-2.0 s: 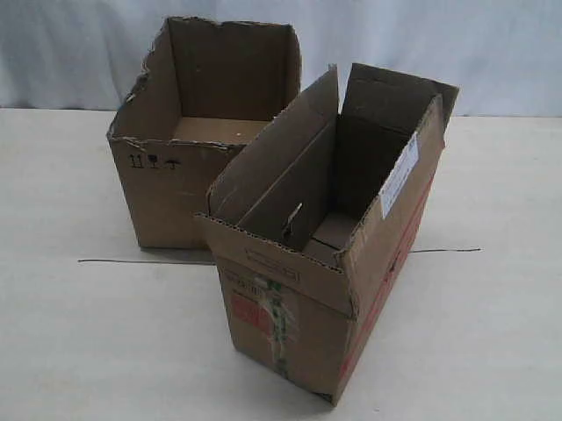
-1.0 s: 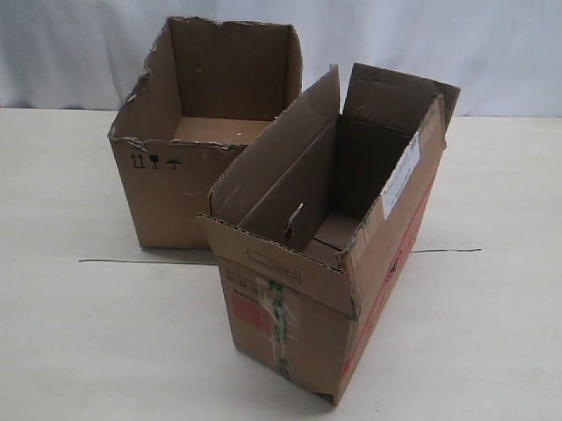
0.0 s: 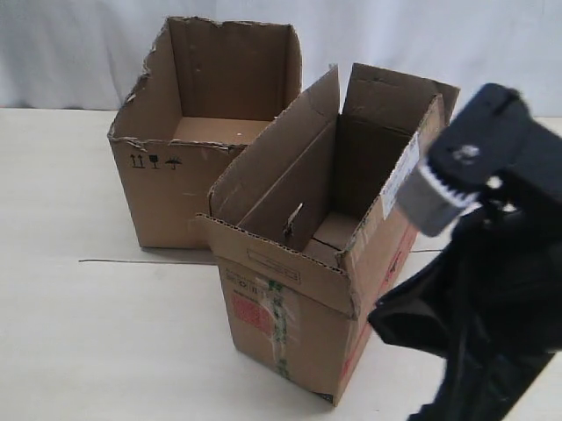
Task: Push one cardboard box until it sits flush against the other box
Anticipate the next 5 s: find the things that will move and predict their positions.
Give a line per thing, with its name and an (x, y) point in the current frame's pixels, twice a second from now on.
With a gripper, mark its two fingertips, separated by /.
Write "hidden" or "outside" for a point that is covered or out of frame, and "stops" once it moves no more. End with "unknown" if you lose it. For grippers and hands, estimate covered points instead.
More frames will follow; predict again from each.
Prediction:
narrow cardboard box with green tape: (327, 232) (327, 231) (328, 230) (328, 229) (343, 200) (353, 178) (357, 167) (370, 155) stops
robot's right gripper: (391, 327)/(394, 322) (300, 357)/(303, 351) (311, 355)/(314, 348) (331, 291)/(334, 285) (366, 235)/(369, 230) (378, 201)/(381, 196) (361, 189)/(365, 185) (387, 166)/(391, 162) (420, 102)/(425, 98) outside (483, 169)/(486, 171)

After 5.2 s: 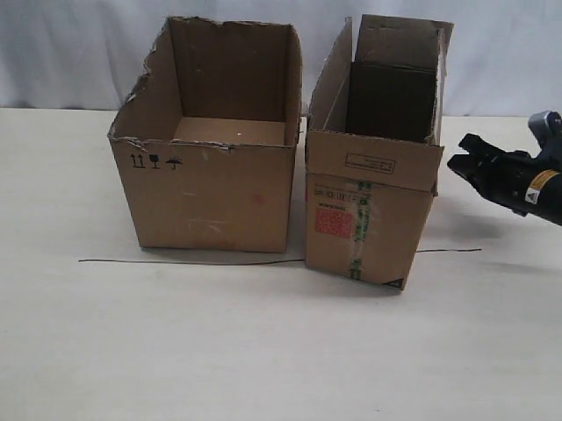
narrow cardboard box with green tape: (372, 153) (374, 152) (379, 151) (386, 151) (386, 151) (386, 151) (386, 151) (386, 151) (380, 142) (375, 134) (372, 133)
robot's right gripper: (465, 164)/(467, 166) (444, 151)/(445, 153) (434, 134)/(435, 136) (421, 129)/(423, 131) (436, 115)/(438, 117) (522, 134)/(526, 135) (534, 208)/(538, 209) (414, 243)/(418, 242) (363, 211)/(367, 210) (351, 200)/(355, 200) (468, 61)/(474, 61)

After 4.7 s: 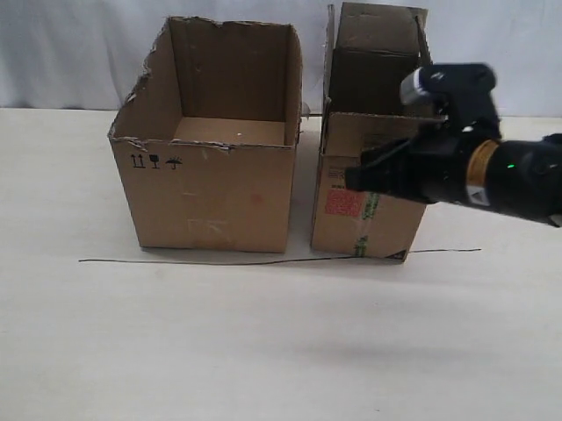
narrow cardboard box with green tape: (375, 132) (371, 133) (371, 133) (371, 133) (360, 132) stops
robot's right gripper: (374, 162)/(378, 162) (548, 67)/(553, 68) (523, 147)/(526, 148) (448, 139)/(449, 141) (404, 147)/(406, 148) (398, 141)/(399, 143) (423, 169)/(424, 171) (429, 163)/(430, 165) (523, 179)/(526, 181) outside outside

